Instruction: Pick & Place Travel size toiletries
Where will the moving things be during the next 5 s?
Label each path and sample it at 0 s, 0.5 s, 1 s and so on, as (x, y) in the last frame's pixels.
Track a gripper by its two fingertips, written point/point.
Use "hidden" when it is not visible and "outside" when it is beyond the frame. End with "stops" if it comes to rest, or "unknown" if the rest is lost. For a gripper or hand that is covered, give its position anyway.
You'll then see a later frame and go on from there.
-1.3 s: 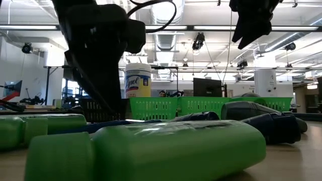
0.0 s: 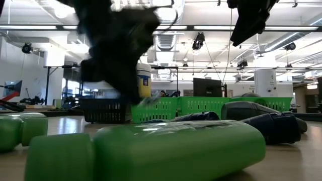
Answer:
blue toothpaste tube: (143, 103) (146, 104) (149, 105) (152, 107) hidden hidden hidden hidden hidden hidden hidden
blue toothpaste tube: (153, 125) (153, 125) (153, 125) (153, 125) (153, 125) (153, 125) (153, 125) (153, 125) (153, 125) (150, 94) (160, 92)
robot's left gripper: (136, 104)/(138, 103) (157, 68)/(160, 67) (157, 94)/(159, 94) (149, 100)/(156, 98) (167, 69)/(179, 61) (154, 71)/(170, 57) (148, 113)/(169, 111) (145, 124)/(167, 125) (150, 132)/(160, 134) (155, 91)/(158, 90) (160, 86)/(163, 86)
robot's right gripper: (232, 41)/(234, 46) (240, 32)/(243, 38) (245, 36)/(248, 41) (246, 43)/(250, 48) (247, 43)/(251, 48) (248, 43)/(250, 47) stops

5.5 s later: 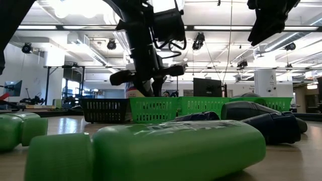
green travel bottle: (17, 124) (17, 124) (17, 124) (17, 124) (21, 124) (84, 61) (104, 81) hidden hidden hidden hidden
green travel bottle: (4, 133) (4, 133) (4, 133) (4, 133) (4, 133) (4, 133) (4, 133) (4, 133) (4, 133) (4, 133) (32, 114)
robot's left gripper: (155, 104)/(158, 104) (148, 98)/(161, 96) (63, 69)/(83, 70) (2, 108)/(37, 109) outside/(32, 131) (83, 68)/(95, 66) (106, 89)/(118, 88) (106, 85)/(120, 82) (50, 46)/(51, 5) (17, 83)/outside outside
robot's right gripper: (249, 42)/(253, 46) (249, 42)/(253, 46) (249, 41)/(252, 46) (244, 39)/(248, 43) (244, 39)/(248, 43) (243, 41)/(247, 44) (242, 43)/(247, 46) (242, 43)/(247, 46) (246, 45)/(250, 48) stops

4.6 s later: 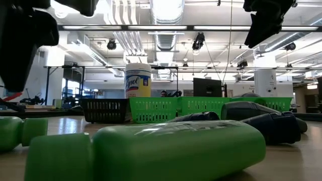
green travel bottle: (4, 133) (39, 109) (73, 85) (105, 76) hidden hidden hidden hidden hidden hidden hidden
green travel bottle: (148, 153) (148, 153) (148, 153) (148, 153) (148, 153) (148, 153) (148, 153) (148, 153) (146, 136) (115, 64) hidden
robot's left gripper: (11, 88)/outside outside outside (111, 78)/(123, 73) (110, 95)/(127, 90) (142, 50)/(156, 24) (166, 85)/(200, 44) (125, 164)/outside (112, 143)/(121, 153) (101, 70)/(116, 68) (102, 92)/(113, 89)
robot's right gripper: (246, 45)/(250, 48) (245, 45)/(250, 48) (245, 46)/(249, 49) (244, 50)/(247, 51) (244, 50)/(248, 52) (245, 51)/(248, 52) (254, 55)/(254, 54) (254, 53)/(254, 53) (252, 53)/(253, 53) (249, 52)/(251, 52) (249, 52)/(253, 53)

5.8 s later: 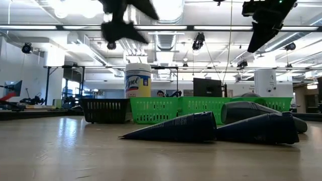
navy squeeze tube: (176, 128) (176, 128) (176, 128) (176, 128) (180, 99) (185, 62) (189, 40) (191, 38) (193, 38) (193, 39) (199, 61)
robot's left gripper: (146, 49)/(157, 28) (186, 86)/(184, 76) (189, 118)/(182, 115) (167, 136)/(156, 139) (166, 136)/(160, 137) (177, 50)/(180, 48) (185, 44)/(190, 42) (186, 44)/(190, 41) (186, 45)/(190, 42) (186, 44)/(191, 41) (181, 48)/(191, 42)
robot's right gripper: (249, 52)/(252, 52) (254, 54)/(256, 55) (255, 54)/(256, 55) (256, 55)/(258, 55) (260, 52)/(261, 57) (239, 10)/(241, 34) (216, 13)/(220, 40) (202, 14)/(207, 40) (201, 16)/(205, 37) (201, 24)/(204, 35) (204, 54)/(207, 62)

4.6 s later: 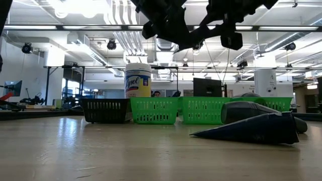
navy squeeze tube: (193, 39) (200, 67) (206, 91) (204, 100) (203, 113) (203, 116) stops
navy squeeze tube: (254, 129) (254, 129) (254, 129) (254, 129) (254, 129) (254, 129) (254, 129) (254, 129) (253, 129) (246, 120) (226, 73)
robot's left gripper: (186, 44)/(191, 41) (180, 49)/(191, 42) (175, 52)/(187, 44) (152, 44)/(164, 39) (148, 48)/(160, 44) (180, 49)/(175, 43) (187, 81)/(176, 77) (139, 89)/(131, 80) (96, 94)/(67, 89) (70, 77)/(44, 66) (65, 75)/(41, 66)
robot's right gripper: (201, 27)/(204, 36) (203, 57)/(206, 65) (211, 73)/(212, 80) (205, 81)/(204, 88) (201, 77)/(199, 86) (231, 50)/(227, 61) (272, 40)/(268, 61) outside (293, 98)/(276, 110) (242, 139)/(248, 135) (221, 86)/(229, 91)

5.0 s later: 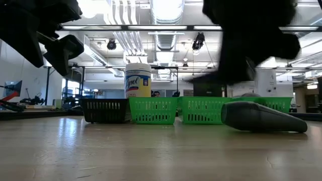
navy squeeze tube: (226, 73) (202, 80) (201, 115) stops
grey tapered bottle: (261, 118) (261, 118) (261, 118) (261, 118) (261, 118) (261, 118) (268, 94) (277, 65) (265, 67) (252, 84) (256, 88)
robot's left gripper: (65, 75)/(41, 66) (66, 81)/(43, 75) (97, 57)/(78, 46) (148, 55)/(138, 38) (105, 46)/(95, 30) (96, 30)/(88, 18) (85, 21)/(79, 5) (67, 33)/(73, 26) (47, 42)/(57, 37) (27, 78)/(42, 75) (22, 101)/(38, 98)
robot's right gripper: (221, 86)/(229, 91) (194, 81)/(203, 85) (199, 69)/(220, 77) (306, 67)/(290, 77) (259, 95)/(248, 101) (236, 129)/(230, 126) (242, 121)/(242, 121) (239, 86)/(247, 92) (235, 73)/(249, 77) (230, 90)/(245, 93) (234, 99)/(254, 102)

